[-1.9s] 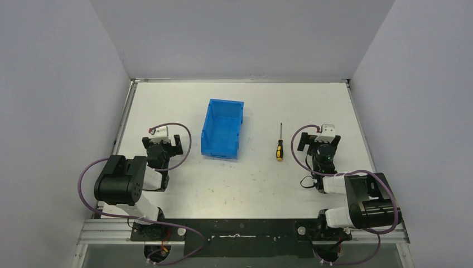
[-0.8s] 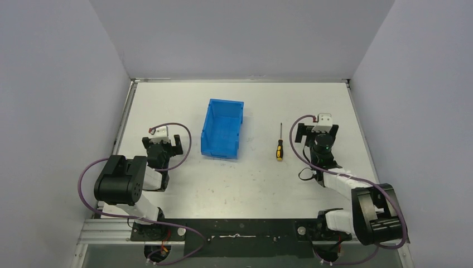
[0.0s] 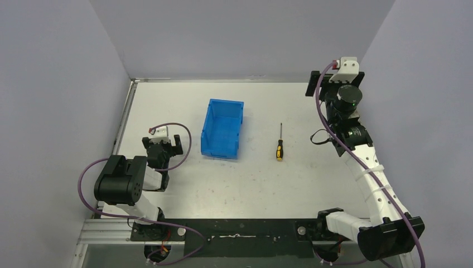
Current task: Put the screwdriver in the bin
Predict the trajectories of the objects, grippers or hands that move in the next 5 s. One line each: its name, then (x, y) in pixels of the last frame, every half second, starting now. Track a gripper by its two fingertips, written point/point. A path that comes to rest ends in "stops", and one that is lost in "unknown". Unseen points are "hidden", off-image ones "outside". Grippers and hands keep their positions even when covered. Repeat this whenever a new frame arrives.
screwdriver with black and yellow handle: (280, 143) (280, 143) (280, 143) (280, 143) (280, 143) (280, 143) (281, 144) (282, 135) (286, 116) (288, 102) (269, 103)
right gripper: (311, 83)/(361, 76) (309, 81)/(361, 74) (297, 87)/(340, 86) (287, 113)/(320, 114) (278, 131)/(305, 132) (274, 140)/(299, 141) (277, 144)/(291, 144) (280, 135)/(286, 136) (283, 116)/(290, 117) (285, 101)/(293, 102) (266, 102)/(273, 103)

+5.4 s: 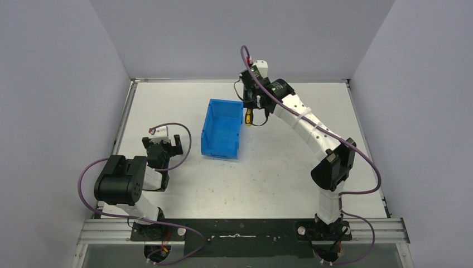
screwdriver with black and yellow handle: (249, 107) (232, 116) (226, 127) (224, 134) stops
right gripper: (245, 107)/(253, 107) (228, 115)/(236, 116) (222, 126)/(230, 126) (219, 132)/(227, 132) (215, 134)/(231, 134) (209, 128)/(234, 126) (205, 117)/(237, 113) (219, 100)/(256, 95) (270, 82)/(312, 78) (315, 78)/(360, 77) (324, 79)/(371, 77)

